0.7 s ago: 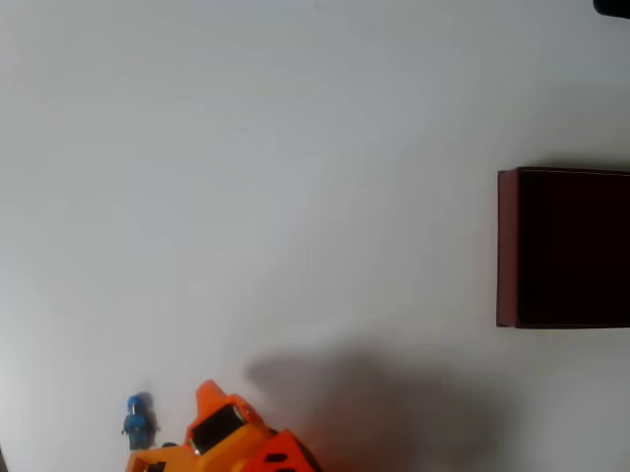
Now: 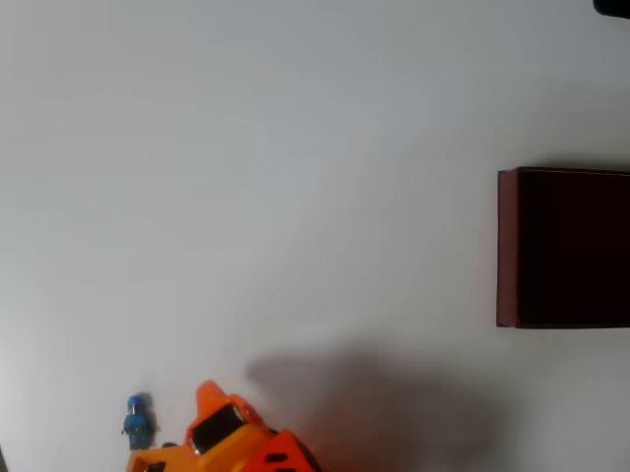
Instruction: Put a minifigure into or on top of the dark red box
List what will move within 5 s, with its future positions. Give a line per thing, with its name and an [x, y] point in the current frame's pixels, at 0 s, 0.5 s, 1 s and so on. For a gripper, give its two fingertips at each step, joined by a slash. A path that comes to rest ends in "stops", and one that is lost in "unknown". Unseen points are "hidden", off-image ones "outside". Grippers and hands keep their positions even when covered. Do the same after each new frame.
blue minifigure: [137, 423] [137, 423] [137, 423] [137, 423] [137, 423] [137, 423] [137, 423] [137, 423] [130, 415] [121, 410] [131, 403]
orange robot gripper: [210, 383]/[204, 387] [219, 380]/[203, 391] [228, 378]/[202, 395] [201, 423]/[160, 425] [177, 455]/[126, 445] [172, 450]/[122, 440] [167, 446]/[117, 435] [161, 443]/[112, 433] [151, 434]/[105, 424] [137, 424]/[104, 418] [145, 413]/[118, 408]

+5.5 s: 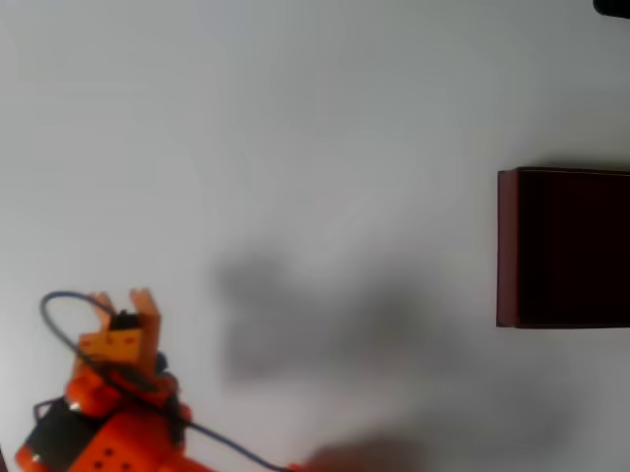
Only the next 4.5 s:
blue minifigure: [155, 388] hidden hidden hidden hidden [562, 235] stops
orange robot gripper: [167, 399]/[141, 392] [334, 334]/[307, 336] [501, 268]/[474, 280] [497, 263]/[474, 277] [380, 299]/[364, 308] [262, 335]/[254, 340] [236, 357]/[230, 362] [228, 368]/[221, 373] [221, 372]/[214, 377] [219, 374]/[213, 379]

